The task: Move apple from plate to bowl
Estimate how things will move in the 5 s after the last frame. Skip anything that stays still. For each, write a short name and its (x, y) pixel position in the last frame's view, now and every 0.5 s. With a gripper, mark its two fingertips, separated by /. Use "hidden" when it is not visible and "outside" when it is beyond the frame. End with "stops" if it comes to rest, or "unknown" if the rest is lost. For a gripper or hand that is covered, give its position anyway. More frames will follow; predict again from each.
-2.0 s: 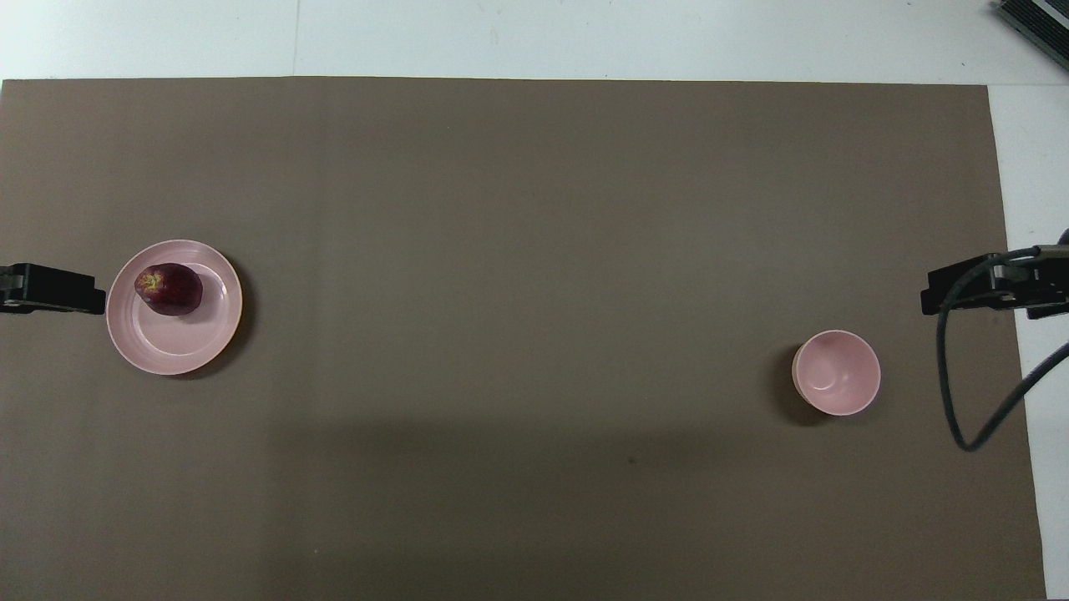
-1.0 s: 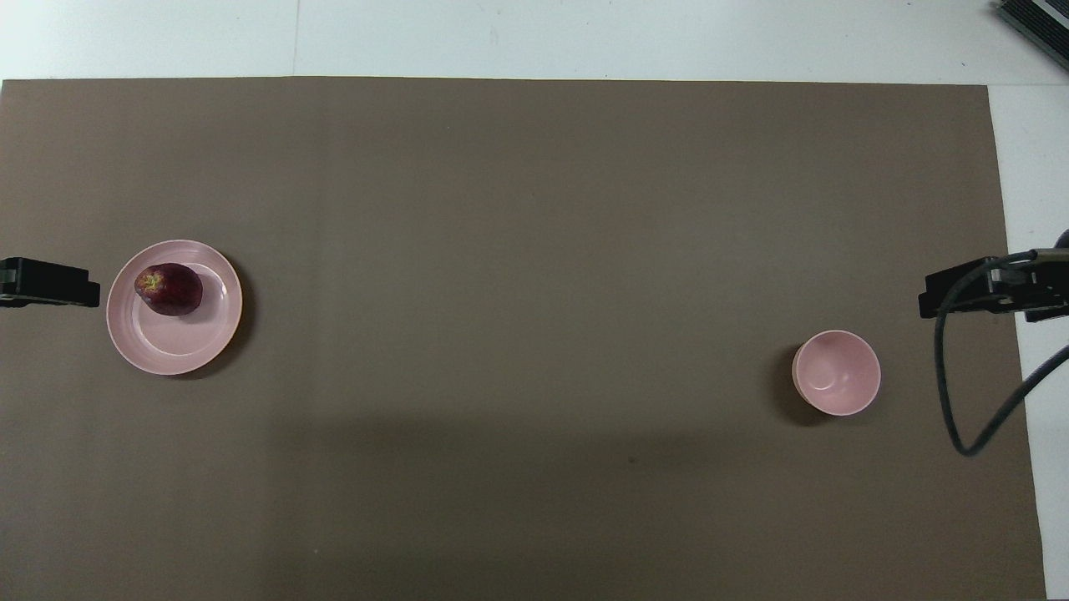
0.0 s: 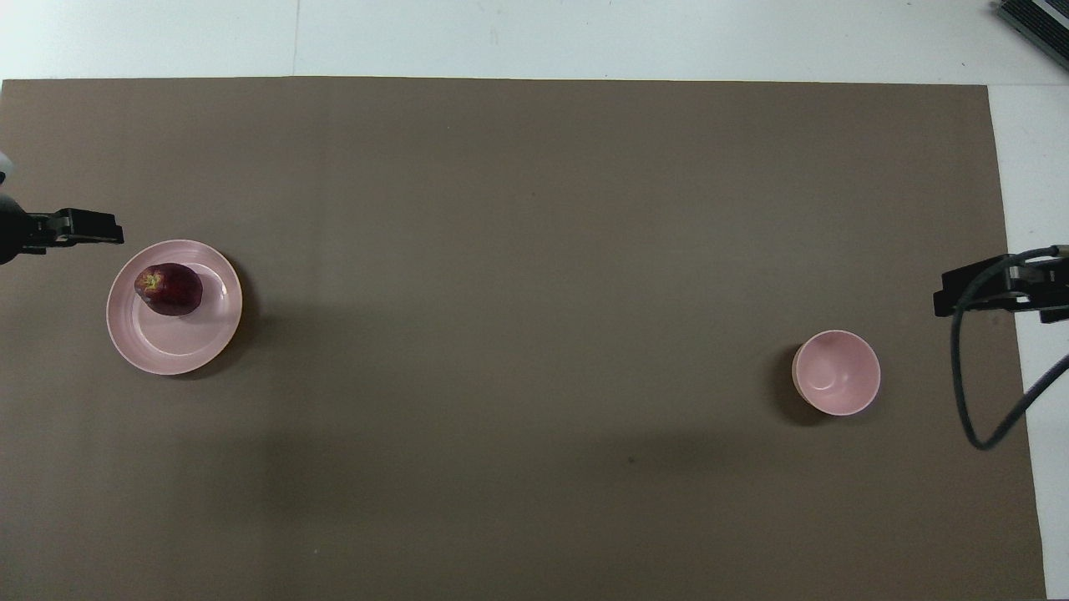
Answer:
dark red apple: (169, 289) (169, 289) (169, 289) (170, 289) (162, 281) (140, 261) (142, 253) (203, 267) (263, 283) (325, 303) (368, 319)
robot's left gripper: (115, 234)/(41, 244) (180, 265)/(119, 270) (191, 277)/(131, 281) (199, 279)/(141, 283) (196, 281)/(151, 284) (156, 245)/(108, 248) (161, 239)/(117, 250) (231, 260)/(204, 276) (278, 259)/(258, 277) (342, 278)/(320, 292) (395, 308)/(370, 309)
robot's right gripper: (1042, 311)/(942, 305) (1055, 316)/(956, 307) (1012, 322)/(921, 317) (950, 329)/(872, 339) (859, 320)/(784, 317) (766, 339)/(703, 314) (659, 349)/(605, 301) (582, 361)/(542, 293) (486, 357)/(473, 274) (446, 351)/(452, 265) (436, 357)/(446, 270)

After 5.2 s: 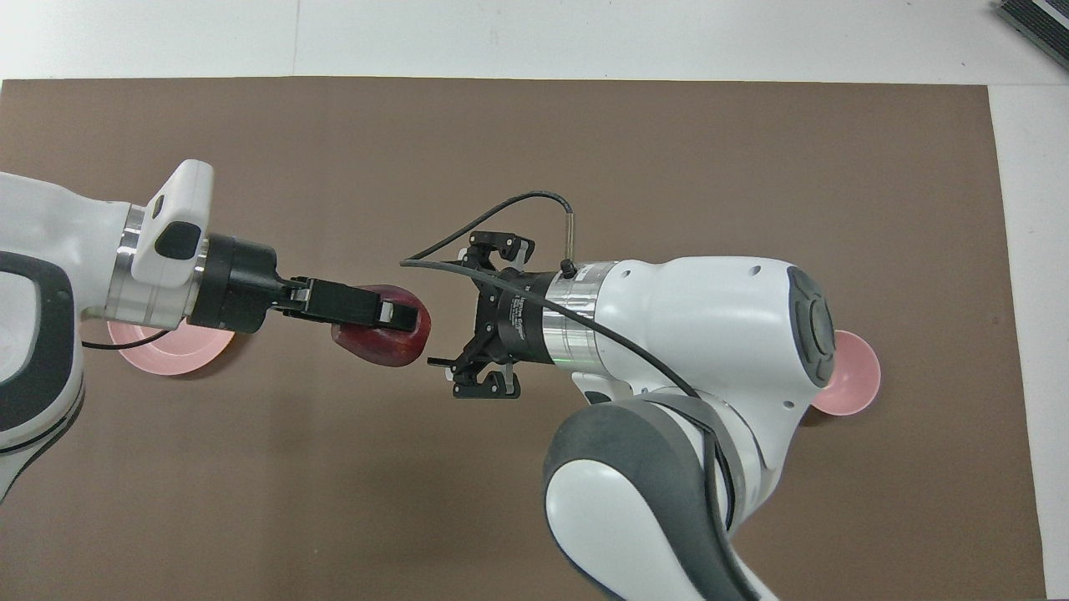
dark red apple: (381, 326) (397, 324) (422, 330) (423, 329) (421, 329) (416, 329) (479, 323) (565, 320) (606, 324) (694, 322) (845, 329)
robot's left gripper: (410, 316)/(384, 314) (427, 315)/(399, 312) (454, 323)/(424, 317) (454, 323)/(424, 316) (453, 322)/(423, 316) (419, 322)/(389, 319) (365, 302)/(330, 303) (217, 291)/(156, 283) (128, 308)/(36, 299) (105, 308)/(6, 307) (90, 306)/outside
robot's right gripper: (436, 357)/(446, 270) (437, 356)/(447, 270) (422, 369)/(431, 282) (412, 366)/(419, 295) (411, 366)/(418, 295) (411, 366)/(418, 296) (493, 365)/(485, 298) (575, 343)/(549, 283) (659, 330)/(616, 290) (776, 312)/(723, 296) (883, 329)/(828, 324)

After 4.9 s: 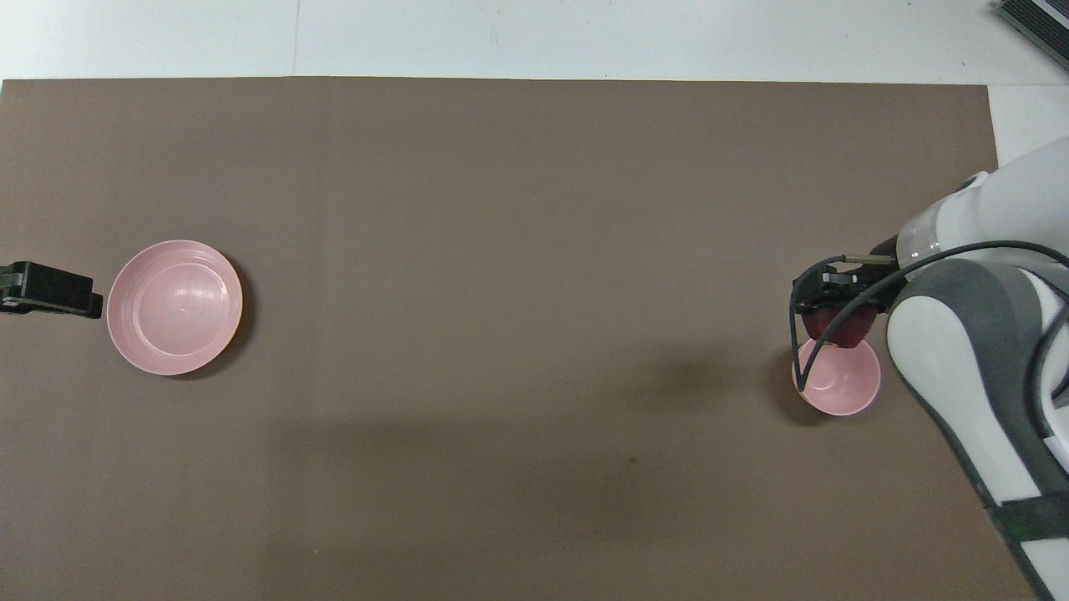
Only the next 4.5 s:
dark red apple: (839, 319) (863, 360) (848, 369) (837, 367) (832, 368) stops
robot's left gripper: (90, 306)/outside (90, 305)/outside (75, 304)/outside stops
robot's right gripper: (861, 313)/(805, 308) (888, 360)/(837, 356) (870, 362)/(822, 361) (856, 355)/(810, 355) (867, 349)/(808, 351) (901, 314)/(835, 316) (965, 271)/(889, 273) (1010, 261)/(924, 259) (1019, 266)/(930, 259) (1032, 266)/(940, 260)

